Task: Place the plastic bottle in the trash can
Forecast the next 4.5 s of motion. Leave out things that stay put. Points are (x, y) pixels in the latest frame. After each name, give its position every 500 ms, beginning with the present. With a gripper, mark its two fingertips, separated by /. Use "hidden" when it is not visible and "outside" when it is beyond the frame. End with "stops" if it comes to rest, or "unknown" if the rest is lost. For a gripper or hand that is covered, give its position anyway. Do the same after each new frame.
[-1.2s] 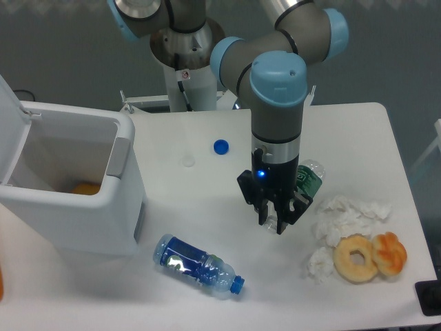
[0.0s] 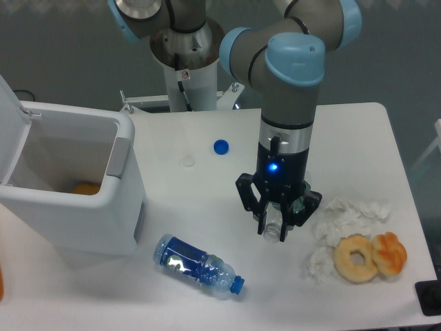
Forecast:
clear plastic bottle with green label: (285, 203) (267, 192) (219, 167) (139, 143) (92, 136) (57, 135) (50, 148) (51, 156) (62, 174) (73, 192)
gripper: (282, 238)/(264, 232) (281, 239)/(262, 235) (231, 204)/(209, 199) (123, 160)/(100, 151) (52, 139)/(29, 127) (31, 151)/(10, 139) (28, 173)/(6, 160) (28, 176)/(4, 160) (35, 175)/outside (105, 187)/(54, 157)

